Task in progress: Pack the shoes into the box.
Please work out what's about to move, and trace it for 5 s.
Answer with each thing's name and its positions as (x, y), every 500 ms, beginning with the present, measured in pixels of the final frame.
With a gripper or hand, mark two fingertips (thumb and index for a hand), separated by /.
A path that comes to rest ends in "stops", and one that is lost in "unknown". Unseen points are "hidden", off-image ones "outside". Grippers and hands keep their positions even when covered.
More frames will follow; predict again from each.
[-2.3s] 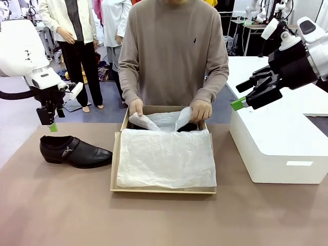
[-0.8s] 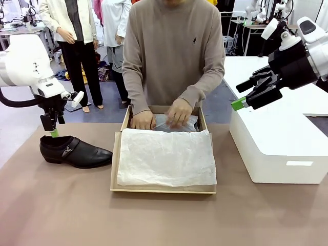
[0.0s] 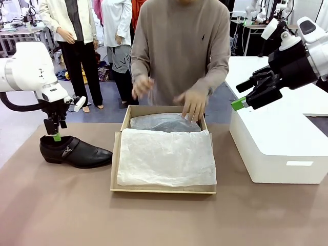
black leather shoe: (75, 153) (75, 153) (75, 153) (75, 153) (75, 152) (75, 150) (74, 141) (73, 123) (73, 113) (74, 114) (77, 108)
hand on the left: (153, 82)/(148, 91) (152, 105)/(148, 108) (155, 105)/(150, 108) outside outside outside outside outside outside outside outside
hand on the right: (174, 101)/(183, 118) (209, 106)/(212, 111) (212, 120)/(214, 124) outside outside outside outside outside outside outside outside
robot's left gripper: (57, 141)/(64, 129) (56, 145)/(64, 133) (58, 149)/(66, 138) (59, 151)/(65, 142) (62, 148)/(64, 145) (63, 146)/(63, 146) (60, 139)/(60, 138) (56, 119)/(56, 119) (56, 112)/(55, 111) (56, 113)/(56, 113) (62, 109)/(61, 108)

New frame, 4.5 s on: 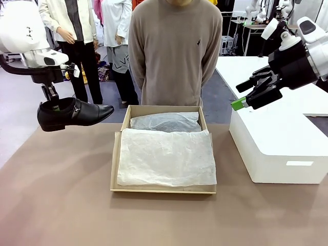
black leather shoe: (74, 114) (77, 108) (90, 106) (102, 104) (103, 105) (112, 99) (126, 97) (130, 97) (134, 98) (142, 99) (149, 101)
robot's left gripper: (56, 113)/(56, 113) (62, 109)/(61, 108) (83, 108)/(83, 108) (92, 106)/(91, 105) (92, 107)/(91, 107) (101, 101)/(100, 101) (120, 99)/(119, 99) (127, 100)/(126, 100) (128, 100)/(127, 101) (147, 102)/(146, 102) (164, 105)/(163, 106)

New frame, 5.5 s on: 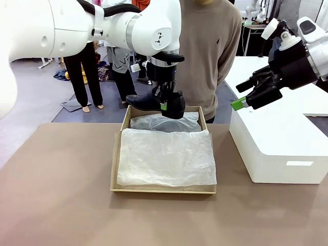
black leather shoe: (157, 103) (159, 103) (163, 104) (164, 108) (165, 112) (168, 115) (168, 117) (168, 118) (167, 121) (166, 126) (166, 132)
robot's left gripper: (166, 108)/(165, 108) (167, 108)/(167, 108) (176, 107)/(176, 107) (178, 111)/(177, 112) (179, 115)/(179, 116) (184, 119)/(184, 120) (184, 119)/(184, 120) (184, 121)/(184, 122) (183, 124)/(183, 124) (182, 126)/(182, 126) (183, 123)/(183, 128)

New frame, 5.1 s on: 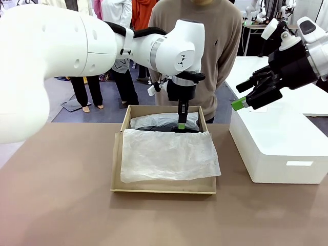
hand on the right: outside outside outside outside outside (181, 105)/(182, 112) (176, 112)/(179, 118) (169, 122)/(173, 127) (165, 125)/(169, 129) (174, 132)/(178, 138) (179, 149)/(190, 168)
robot's left gripper: (183, 121)/(182, 127) (182, 104)/(180, 117) (183, 104)/(181, 118) (183, 104)/(181, 118) (180, 99)/(173, 112) (160, 93)/(139, 99) (136, 89)/(110, 92) (142, 91)/(116, 94) (138, 91)/(111, 92) (105, 90)/(78, 86) (73, 92)/(57, 85)

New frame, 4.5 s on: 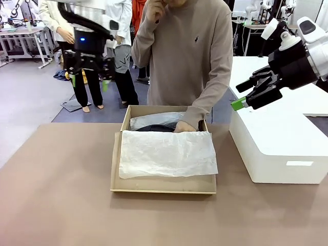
large white tissue paper sheet: (167, 154) (167, 154) (166, 124) (165, 119) (166, 123) stops
hand on the left: (166, 4)/(163, 1) (166, 2)/(163, 1) (157, 19)/(155, 16) (155, 79)/(149, 82) (155, 115)/(145, 120) (165, 95)/(157, 100) outside outside outside outside outside
hand on the right: (174, 132)/(178, 138) (179, 149)/(190, 168) (169, 111)/(172, 123) (171, 100)/(173, 110) (173, 102)/(178, 114) (184, 89)/(188, 99) (201, 100)/(206, 104) outside outside outside outside
robot's left gripper: (105, 90)/(78, 86) (73, 92)/(57, 85) (69, 101)/(67, 92) (77, 104)/(83, 93) (79, 105)/(86, 94) (80, 110)/(85, 103) (82, 108)/(84, 106) (84, 108)/(84, 108) (87, 119)/(87, 119) (89, 127)/(89, 127) (90, 128)/(90, 128)

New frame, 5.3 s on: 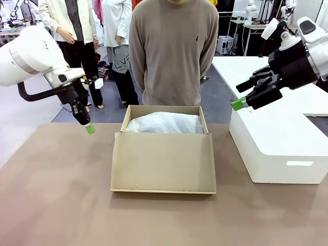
cardboard shoebox lid: (163, 162) (163, 162) (163, 162) (163, 162) (163, 162) (163, 162) (163, 162) (163, 162) (164, 160) (164, 153) (165, 137)
robot's left gripper: (93, 132)/(93, 132) (100, 141)/(100, 141) (104, 151)/(104, 151) (110, 156)/(110, 156) (113, 157)/(113, 157) (115, 161)/(115, 161) (119, 161)/(119, 161) (120, 163)/(120, 163) (119, 164)/(119, 164) (118, 159)/(118, 159) (119, 149)/(119, 149)

